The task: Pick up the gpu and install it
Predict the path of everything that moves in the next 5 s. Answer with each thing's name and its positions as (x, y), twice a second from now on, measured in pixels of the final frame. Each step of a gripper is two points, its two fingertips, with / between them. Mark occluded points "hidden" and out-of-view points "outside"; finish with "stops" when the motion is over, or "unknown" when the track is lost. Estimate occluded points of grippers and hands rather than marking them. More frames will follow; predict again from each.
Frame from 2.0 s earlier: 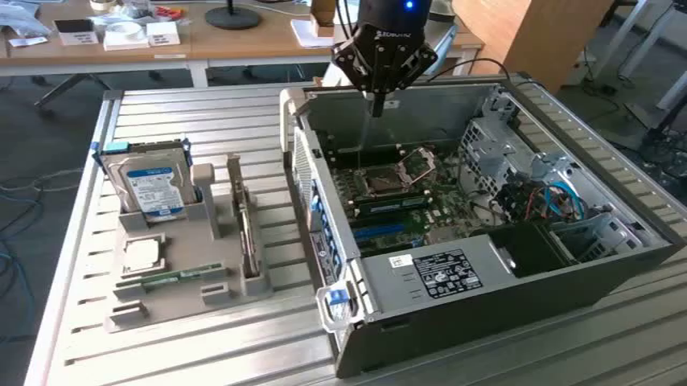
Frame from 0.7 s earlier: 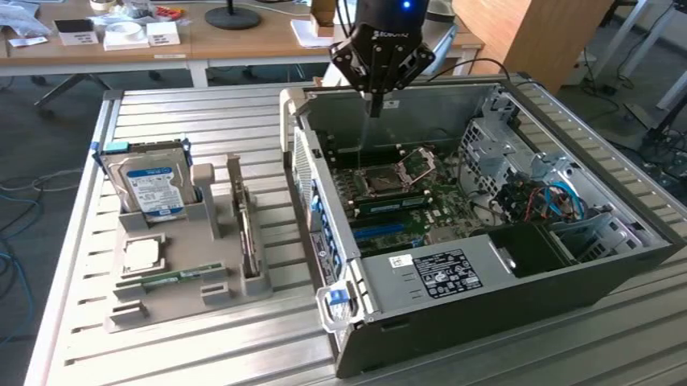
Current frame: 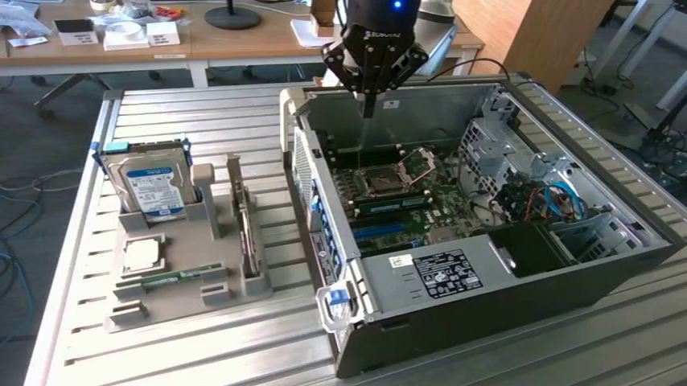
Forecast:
gripper: (364, 113)/(364, 113) (358, 113)/(357, 113) (350, 114)/(349, 114) (340, 115)/(340, 115) (330, 116)/(330, 116) (320, 116)/(320, 116) (310, 117)/(309, 117) (299, 118)/(299, 118) (289, 118)/(289, 118) (279, 119)/(279, 120) (269, 121)/(268, 121)

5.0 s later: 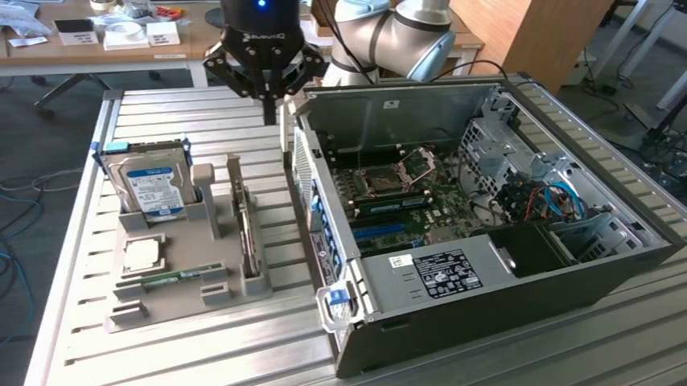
gripper: (269, 121)/(268, 121) (259, 122)/(258, 122) (250, 123)/(250, 123) (242, 124)/(241, 124) (235, 125)/(234, 125) (230, 126)/(230, 126) (229, 128)/(229, 128) (229, 134)/(229, 134) (229, 140)/(229, 140) (229, 145)/(228, 145) (228, 148)/(228, 148)

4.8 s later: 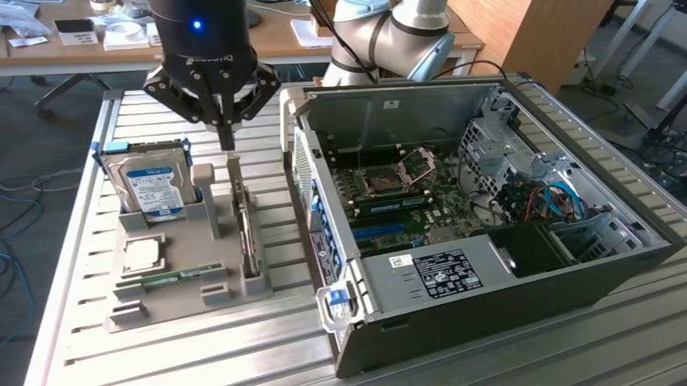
gripper: (229, 147)/(228, 147) (228, 149)/(227, 149) (228, 149)/(227, 149) (228, 149)/(227, 149) (228, 149)/(227, 149) (236, 149)/(219, 150) (242, 148)/(213, 150) (242, 152)/(214, 154) (243, 158)/(215, 160) (244, 163)/(216, 165) (244, 167)/(217, 169)

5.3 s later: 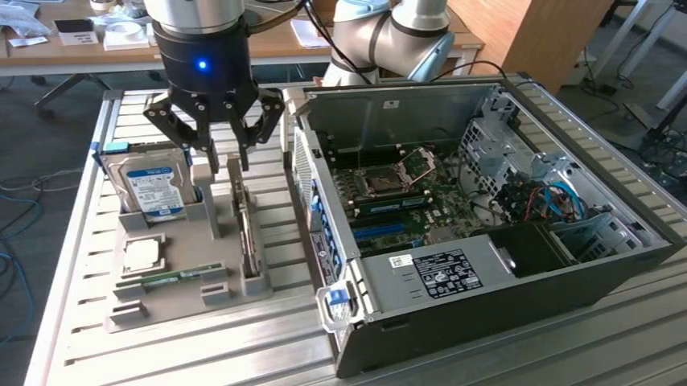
gripper: (244, 167)/(217, 169) (247, 166)/(214, 169) (247, 167)/(214, 170) (248, 172)/(215, 175) (249, 177)/(216, 180) (249, 182)/(217, 185) (250, 187)/(218, 190) (251, 189)/(219, 192) (252, 193)/(221, 196) (253, 196)/(223, 199) (254, 202)/(224, 205)

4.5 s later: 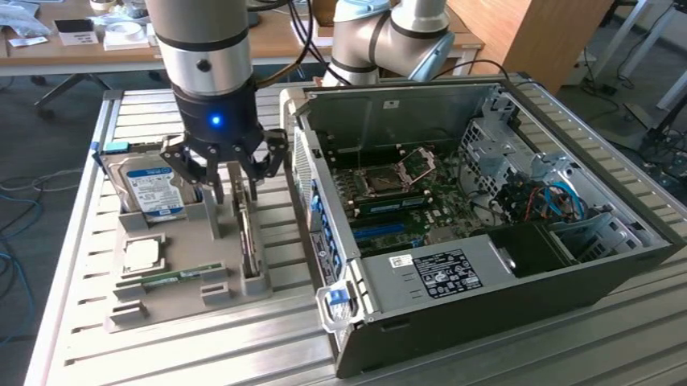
gripper: (253, 196)/(223, 199) (254, 202)/(224, 205) (255, 207)/(225, 209) (257, 210)/(227, 213) (258, 215)/(229, 218) (258, 218)/(229, 221) (258, 218)/(229, 221) (259, 221)/(230, 224) (259, 224)/(231, 227) stops

